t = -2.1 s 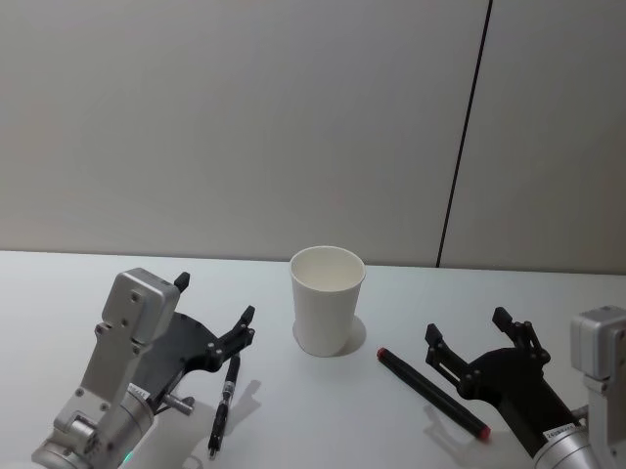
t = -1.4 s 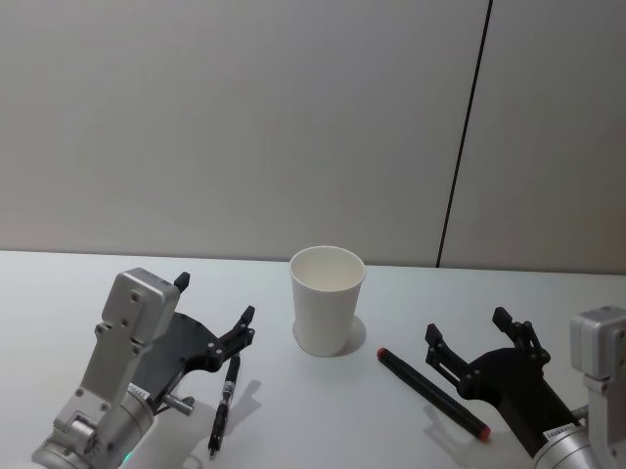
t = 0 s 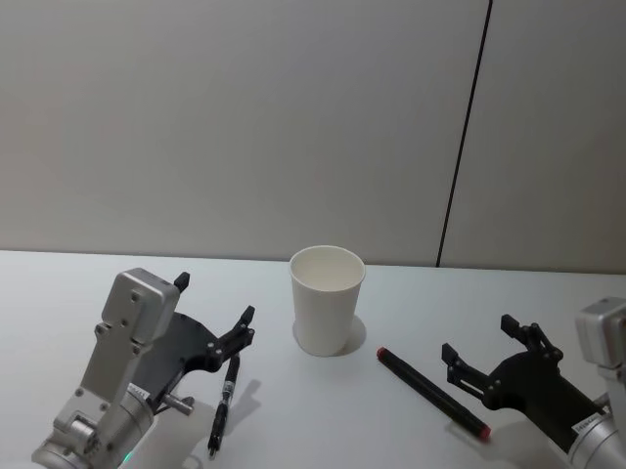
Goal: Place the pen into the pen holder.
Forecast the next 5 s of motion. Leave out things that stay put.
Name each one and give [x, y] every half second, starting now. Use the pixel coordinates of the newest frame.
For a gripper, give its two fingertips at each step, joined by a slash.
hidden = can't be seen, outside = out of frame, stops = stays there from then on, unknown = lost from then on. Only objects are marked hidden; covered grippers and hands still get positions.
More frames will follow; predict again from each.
right gripper: [446, 346]/[506, 317] [432, 362]/[485, 327] [417, 374]/[467, 339] [405, 385]/[453, 351] [404, 390]/[453, 360] [404, 395]/[454, 369] [408, 392]/[452, 370] [410, 390]/[449, 370] [408, 389]/[443, 371] [409, 388]/[440, 373] [410, 386]/[437, 374]

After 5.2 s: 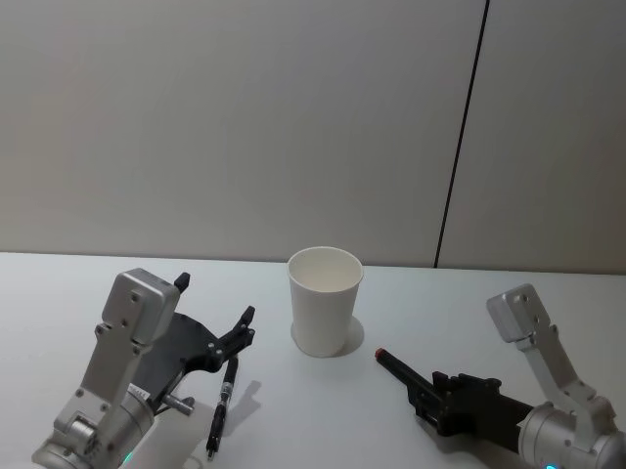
black marker with red ends: [431, 394] [431, 394] [431, 394] [432, 385] [434, 334] [436, 282] [420, 226] [388, 208] [357, 207] [334, 214] [318, 223]
right gripper: [411, 386]/[435, 374] [413, 386]/[433, 376] [415, 387]/[431, 378] [417, 377]/[431, 369] [421, 327]/[436, 319] [425, 277]/[441, 268] [410, 223]/[428, 213] [378, 205]/[396, 195] [348, 204]/[366, 195] [324, 211]/[343, 202] [308, 220]/[327, 211]

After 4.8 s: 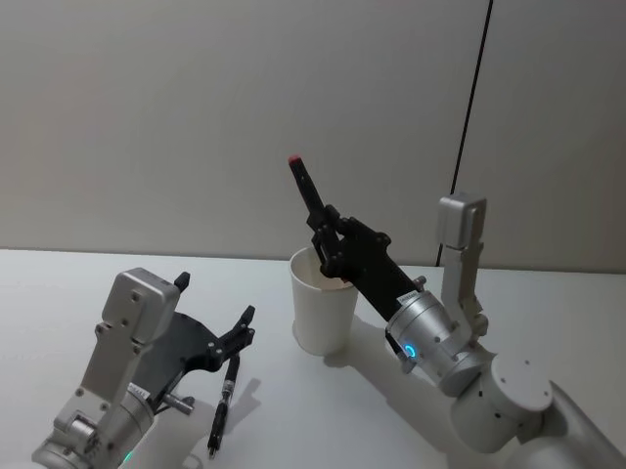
black marker with red ends: [321, 219] [314, 230] [314, 257] [313, 284] stops
right gripper: [311, 217]/[330, 207] [304, 226]/[323, 217] [295, 232]/[328, 218] [287, 237]/[334, 219] [315, 217]/[364, 208] [343, 197]/[394, 197] [366, 205]/[417, 207] [390, 251]/[446, 246] [410, 290]/[472, 278] [429, 324]/[497, 308] [430, 325]/[498, 309]

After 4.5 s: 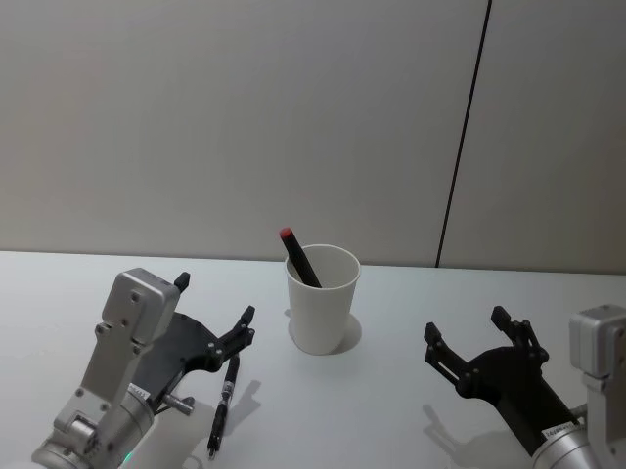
left gripper: [186, 275]/[251, 308] [187, 280]/[252, 313] [189, 291]/[253, 323] [194, 326]/[258, 355] [199, 352]/[263, 380] [200, 368]/[263, 393] [197, 380]/[260, 402] [195, 384]/[257, 405] [196, 385]/[253, 403] [200, 386]/[248, 402] [204, 388]/[247, 402]

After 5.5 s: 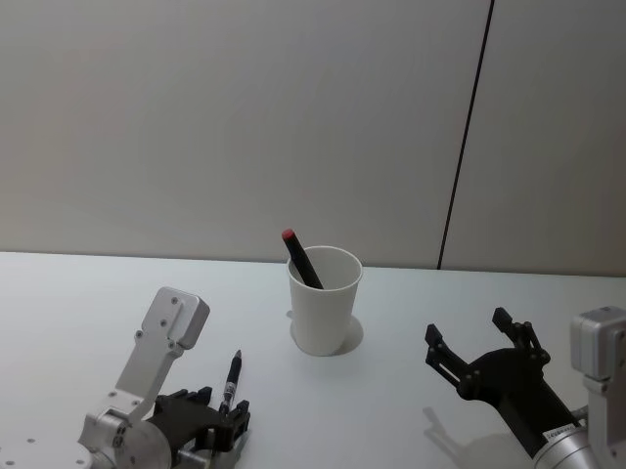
black ballpoint pen: [224, 405] [224, 405] [224, 405] [225, 404] [227, 403] [228, 402] [223, 378] [227, 343] [239, 313] [250, 283] [295, 289]
left gripper: [208, 389]/[246, 403] [212, 390]/[243, 402] [214, 391]/[241, 401] [218, 393]/[237, 401] [220, 394]/[235, 401] [220, 394]/[233, 400] [213, 371]/[228, 376] [216, 338]/[231, 345] [228, 308]/[244, 318] [239, 277]/[256, 292] [284, 283]/[299, 300]

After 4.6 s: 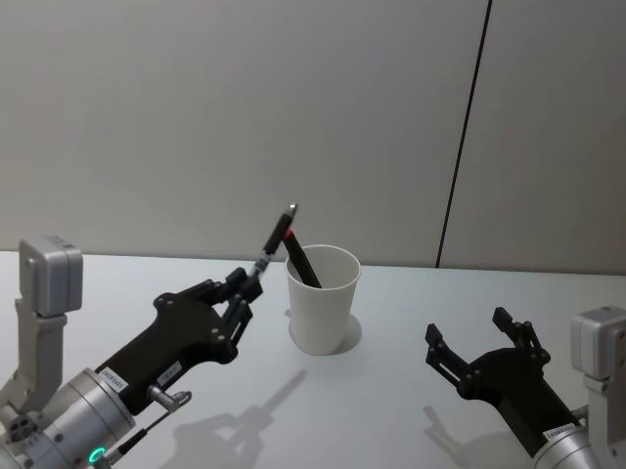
black ballpoint pen: [252, 277] [305, 293] [358, 309] [371, 307] [379, 306] stops
left gripper: [242, 271]/[258, 286] [294, 286]/[309, 303] [347, 301]/[360, 320] [361, 300]/[373, 317] [369, 298]/[380, 317] stops
right gripper: [430, 326]/[499, 310] [430, 326]/[499, 310] [430, 326]/[499, 310] [431, 326]/[497, 310] [432, 325]/[492, 311] [436, 319]/[483, 313] [436, 301]/[463, 307] [421, 275]/[435, 291] [403, 259]/[417, 275] [396, 256]/[410, 272] [391, 257]/[403, 273]

